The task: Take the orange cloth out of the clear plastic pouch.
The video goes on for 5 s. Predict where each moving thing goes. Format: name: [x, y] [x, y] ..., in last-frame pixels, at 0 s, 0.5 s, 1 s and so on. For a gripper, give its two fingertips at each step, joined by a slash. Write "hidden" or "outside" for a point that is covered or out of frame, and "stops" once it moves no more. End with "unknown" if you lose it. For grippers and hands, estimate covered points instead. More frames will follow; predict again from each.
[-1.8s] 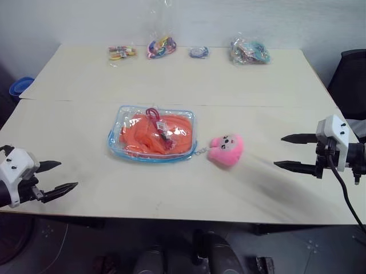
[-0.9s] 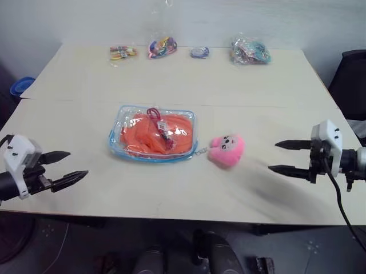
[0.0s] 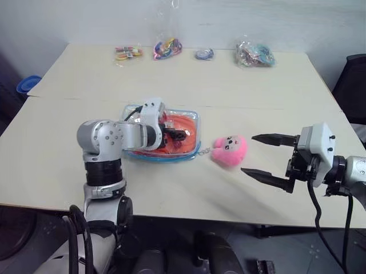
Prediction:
small clear packet with red cord: [166, 128] [171, 123] [128, 110] [130, 108] [133, 108] [137, 108] [129, 107] [76, 131] [38, 152] [37, 154] hidden
left gripper: [184, 132]/[186, 137] [171, 135]/[172, 139] [42, 125]/[50, 135] [119, 110]/[131, 119] [134, 108]/[142, 115] [132, 110]/[134, 114] [125, 112]/[130, 116] [72, 139]/[73, 142] [43, 159]/[44, 163] [37, 115]/[64, 133] [72, 127]/[88, 139]
right gripper: [251, 138]/[240, 169] [252, 136]/[239, 167] [225, 132]/[221, 166] [219, 135]/[216, 167] [221, 135]/[216, 167] [224, 134]/[218, 166] [229, 125]/[219, 155] [219, 125]/[213, 156] [210, 128]/[207, 160] [214, 135]/[210, 166] [219, 134]/[214, 165]

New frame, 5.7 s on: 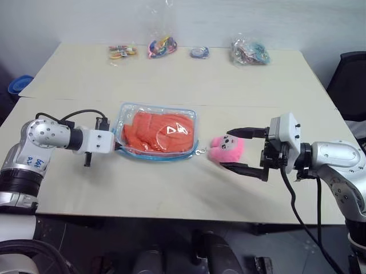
clear plastic pouch with blue trim: [156, 132] [153, 151] stops
orange cloth: [158, 133] [157, 151] stops
pink plush keychain: [226, 150] [225, 150] [225, 150] [225, 150] [225, 148] [206, 172] [189, 189] [185, 197] [185, 197] [187, 200] [184, 201]
left gripper: [121, 145]/[122, 147] [119, 167]/[119, 173] [124, 166]/[122, 188] [124, 161]/[126, 194] [130, 146]/[134, 178] [136, 147]/[141, 178] [144, 154]/[148, 184] [154, 163]/[158, 191] [171, 176]/[179, 197] [180, 184]/[187, 198] [179, 193]/[180, 196]
right gripper: [226, 132]/[219, 163] [230, 147]/[227, 178] [235, 140]/[227, 166] [245, 132]/[226, 139] [236, 146]/[225, 149] [215, 168]/[211, 174] [195, 177]/[194, 190] [185, 177]/[192, 203] [195, 163]/[202, 189] [191, 157]/[198, 177] [182, 160]/[190, 176]

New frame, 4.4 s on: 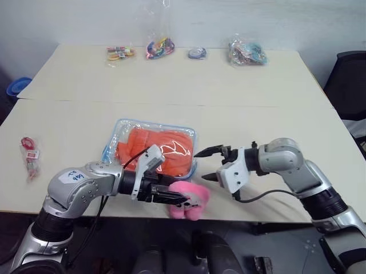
clear plastic pouch with blue trim: [152, 152] [152, 152] [151, 151] [151, 149] [156, 144] [164, 144] [169, 147] [171, 148] [171, 148] [171, 148] [176, 150]
orange cloth: [156, 152] [155, 152] [155, 152] [155, 149] [160, 145] [168, 146] [172, 149] [173, 150] [173, 150] [173, 150] [179, 151]
pink plush keychain: [188, 200] [185, 201] [182, 201] [173, 200] [143, 190] [107, 168] [84, 154] [89, 155] [91, 156] [91, 156] [95, 157]
left gripper: [181, 181]/[189, 199] [179, 193]/[181, 196] [176, 194]/[177, 196] [165, 195]/[166, 197] [134, 189]/[135, 191] [96, 167]/[96, 169] [73, 152]/[73, 153] [62, 147]/[78, 154] [97, 133]/[103, 160] [129, 138]/[128, 165] [143, 155]/[144, 164]
right gripper: [193, 156]/[201, 176] [183, 159]/[191, 177] [181, 164]/[186, 175] [185, 168]/[187, 170] [188, 163]/[190, 165] [198, 165]/[199, 167] [205, 166]/[206, 169] [211, 160]/[216, 184] [227, 155]/[226, 186] [228, 155]/[223, 186] [229, 157]/[221, 186]

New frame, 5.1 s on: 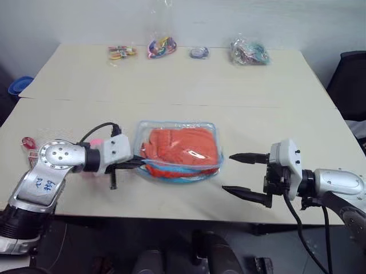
clear plastic pouch with blue trim: [178, 151] [187, 145] [190, 143] [188, 142] [188, 142] [188, 141] [187, 141] [186, 141] [187, 142] [199, 146] [204, 140]
orange cloth: [180, 152] [192, 145] [194, 144] [191, 143] [191, 143] [191, 143] [190, 142] [188, 142] [188, 143] [197, 162] [189, 173]
pink plush keychain: [96, 158] [119, 162] [125, 163] [128, 164] [128, 163] [128, 163] [128, 163] [128, 163] [128, 163] [131, 166] [137, 165]
left gripper: [145, 159]/[146, 163] [165, 153]/[166, 156] [171, 153]/[172, 156] [173, 156]/[174, 158] [172, 159]/[174, 161] [172, 160]/[173, 162] [172, 158]/[173, 160] [172, 156]/[173, 158] [171, 156]/[172, 158] [170, 146]/[171, 148] [166, 135]/[168, 138]
right gripper: [229, 157]/[221, 187] [220, 155]/[215, 169] [218, 149]/[209, 169] [214, 145]/[203, 166] [213, 146]/[199, 163] [209, 152]/[204, 159] [207, 142]/[203, 158] [198, 131]/[196, 155] [198, 145]/[198, 154] [202, 174]/[203, 178] [208, 176]/[208, 182]

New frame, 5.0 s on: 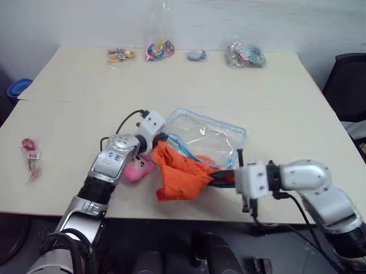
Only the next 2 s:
small clear packet with red cord: [31, 158] [31, 158] [38, 154] hidden hidden
clear plastic pouch with blue trim: [204, 140] [174, 126] [176, 130] [171, 131] [171, 131]
orange cloth: [189, 173] [240, 131] [277, 147] [297, 154] [297, 154]
pink plush keychain: [137, 165] [129, 171] [138, 173] stops
left gripper: [166, 135]/[168, 138] [150, 142]/[152, 145] [169, 133]/[173, 147] [175, 128]/[176, 143] [174, 128]/[174, 145]
right gripper: [208, 176]/[208, 182] [257, 105]/[257, 112] [300, 150]/[299, 155] [314, 163]/[312, 171] outside

